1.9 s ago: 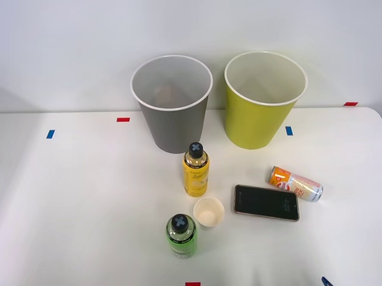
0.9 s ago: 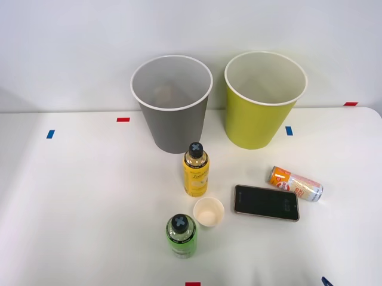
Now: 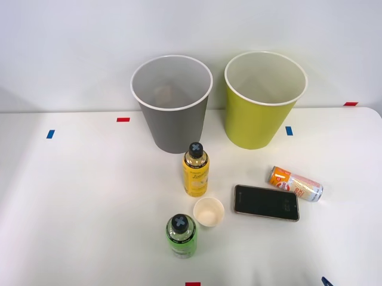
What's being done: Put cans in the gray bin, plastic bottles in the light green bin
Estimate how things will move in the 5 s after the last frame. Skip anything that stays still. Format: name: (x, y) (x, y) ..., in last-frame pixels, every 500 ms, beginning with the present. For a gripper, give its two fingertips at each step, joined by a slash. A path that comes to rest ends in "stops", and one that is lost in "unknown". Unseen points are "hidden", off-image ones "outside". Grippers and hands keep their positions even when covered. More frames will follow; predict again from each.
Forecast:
robot's right gripper: outside/(322, 281) outside/(322, 281) outside/(319, 281) (276, 269)/(323, 255) (292, 249)/(337, 228) (298, 226)/(337, 201) (308, 215)/(343, 185) (296, 187)/(325, 153) (301, 189)/(324, 155) (298, 190)/(318, 157) (290, 188)/(310, 156)

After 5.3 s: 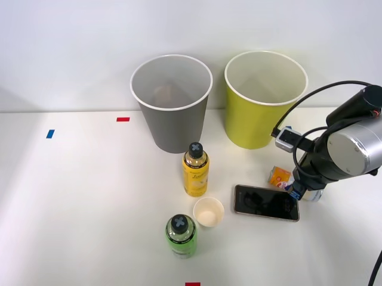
orange and white drink can: (295, 184) (295, 184) (295, 184) (295, 184) (296, 183) (296, 183) (294, 179) (292, 174) (286, 163) (260, 117) (223, 74)
robot's right gripper: (288, 187)/(307, 157) (281, 183)/(301, 155) (277, 185)/(297, 157) (276, 184)/(296, 157) (277, 185)/(298, 158) (277, 193)/(297, 167) (283, 184)/(290, 175) (280, 176)/(280, 176) (272, 163)/(272, 162) (244, 110)/(245, 109) (211, 58)/(212, 58)

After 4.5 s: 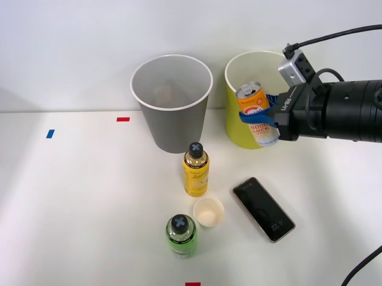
orange and white drink can: (258, 114) (220, 71) (179, 44) (165, 41) (164, 64) (169, 105) hidden hidden hidden hidden hidden
robot's right gripper: (242, 107)/(242, 106) (208, 55)/(209, 54) (163, 30)/(164, 29) (150, 30)/(151, 30) (145, 34)/(160, 25) (149, 50)/(180, 26) (203, 81)/(240, 63) (262, 131)/(304, 124) (290, 162)/(331, 169) (298, 170)/(341, 179) (294, 173)/(337, 179)

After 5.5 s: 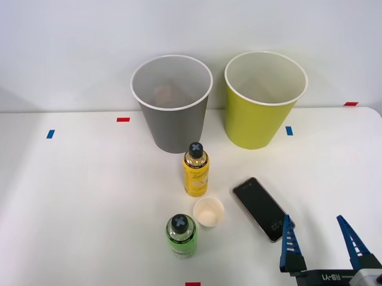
robot's right gripper: (290, 217)/(338, 218) (283, 260)/(333, 260) (277, 282)/(326, 276) (275, 285)/(323, 279) stops

